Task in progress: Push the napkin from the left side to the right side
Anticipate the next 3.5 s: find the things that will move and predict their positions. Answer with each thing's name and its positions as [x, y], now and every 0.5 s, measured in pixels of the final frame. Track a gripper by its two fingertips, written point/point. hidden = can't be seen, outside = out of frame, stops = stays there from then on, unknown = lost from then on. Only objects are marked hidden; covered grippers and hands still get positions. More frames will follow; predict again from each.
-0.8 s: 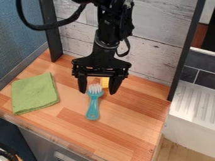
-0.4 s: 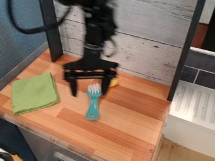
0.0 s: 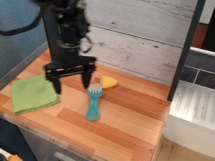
green napkin: [34, 93] [34, 93] [34, 93] [40, 96] [46, 98] [64, 107] [89, 120] [109, 130]
teal brush: [94, 101] [94, 101] [94, 101] [94, 101] [94, 101] [105, 107] [124, 118] [139, 126]
black gripper: [59, 94]/[86, 88] [39, 95]/[63, 88] [18, 97]/[40, 87] [24, 103]/[45, 92] [31, 109]/[50, 97] [47, 118]/[68, 107] [71, 129]/[93, 119] [90, 137]/[113, 130]

